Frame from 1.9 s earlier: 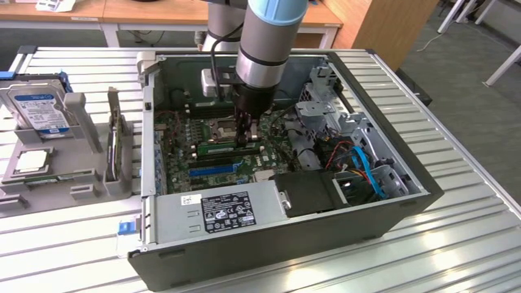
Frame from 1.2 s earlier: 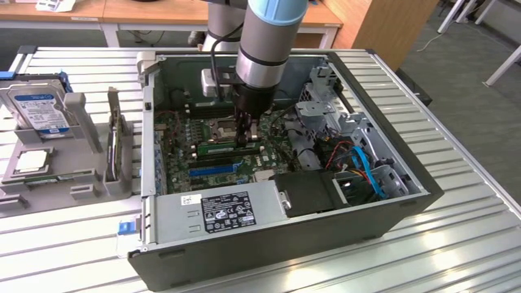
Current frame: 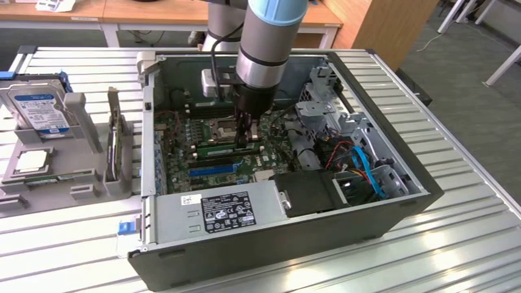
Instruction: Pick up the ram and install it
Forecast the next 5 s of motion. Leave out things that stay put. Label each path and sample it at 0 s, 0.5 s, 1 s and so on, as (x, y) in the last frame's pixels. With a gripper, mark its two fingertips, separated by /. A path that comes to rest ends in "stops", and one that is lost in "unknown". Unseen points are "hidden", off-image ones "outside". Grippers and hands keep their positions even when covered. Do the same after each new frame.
black robot gripper: (240, 148)/(240, 146) (240, 147)/(240, 145) (241, 146)/(241, 143) (242, 142)/(242, 140) (242, 139)/(242, 136) (243, 136)/(243, 133) (243, 133)/(243, 131) stops

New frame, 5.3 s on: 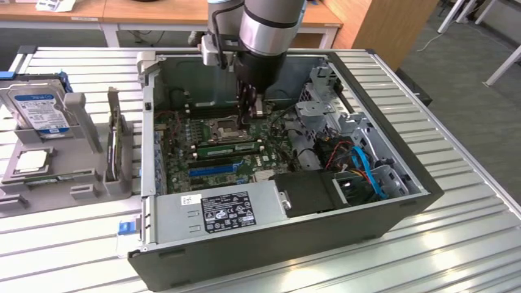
black robot gripper: (244, 129)/(244, 126) (245, 126)/(245, 123) (245, 124)/(245, 121) (245, 123)/(245, 121) (245, 123)/(245, 120) (245, 122)/(245, 120) (246, 122)/(246, 119) (247, 122)/(247, 119) (248, 121)/(248, 119) (252, 121)/(252, 118) (256, 120)/(256, 118)

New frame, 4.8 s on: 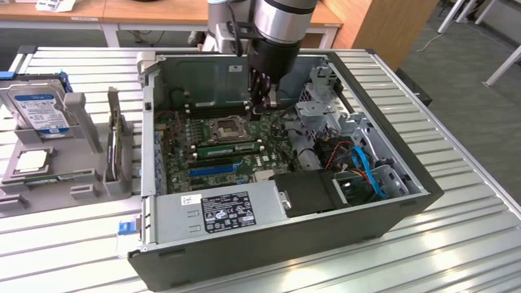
black robot gripper: (255, 120)/(255, 118) (257, 120)/(257, 118) (260, 120)/(260, 118) (262, 120)/(262, 118) (263, 121)/(263, 119) (263, 123)/(263, 121) (262, 125)/(262, 122) (262, 127)/(262, 124) (262, 128)/(262, 126) stops

